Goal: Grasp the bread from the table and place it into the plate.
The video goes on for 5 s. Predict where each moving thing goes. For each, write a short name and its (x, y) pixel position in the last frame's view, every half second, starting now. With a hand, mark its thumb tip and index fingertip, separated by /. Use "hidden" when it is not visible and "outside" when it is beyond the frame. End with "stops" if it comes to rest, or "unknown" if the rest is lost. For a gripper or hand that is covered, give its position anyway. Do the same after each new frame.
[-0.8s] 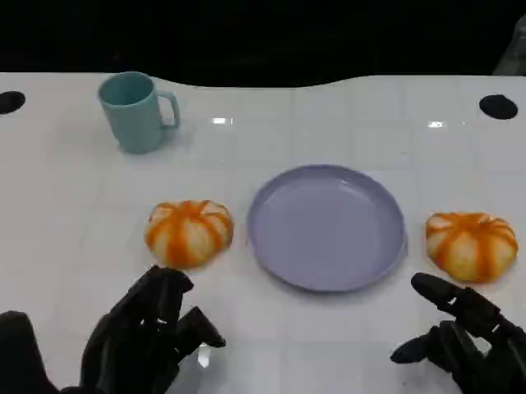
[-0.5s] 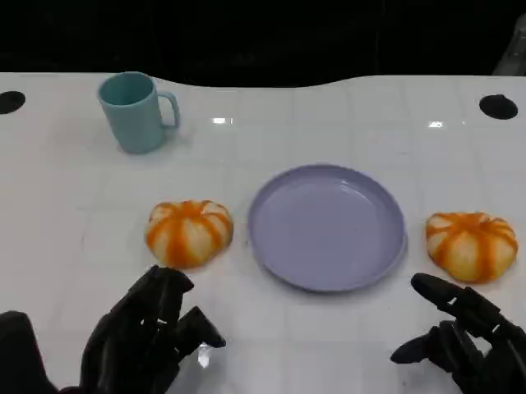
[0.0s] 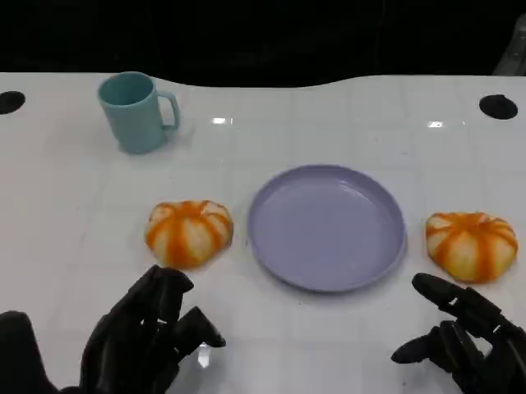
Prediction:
orange striped bread roll: (189, 234) (189, 234) (189, 234) (189, 234) (189, 234) (189, 234) (191, 235) (191, 235) (212, 199) (233, 164) (269, 165)
left robot hand: (224, 344)/(192, 286) (229, 302)/(213, 246) (214, 287)/(219, 201) (185, 280)/(215, 176) (176, 268)/(211, 181) (181, 264)/(205, 196) (189, 268)/(205, 202) (195, 263)/(207, 204) (210, 229)/(226, 172) (225, 195)/(244, 140) (256, 198)/(281, 144)

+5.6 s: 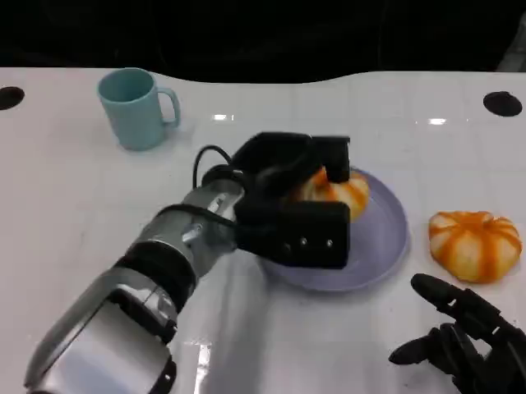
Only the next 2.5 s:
orange striped bread roll: (325, 195) (333, 217) (333, 237) (332, 249) stops
left robot hand: (307, 230)/(339, 179) (322, 224)/(359, 176) (323, 203)/(353, 146) (312, 188)/(322, 125) (274, 217)/(254, 155) (238, 259)/(205, 199)

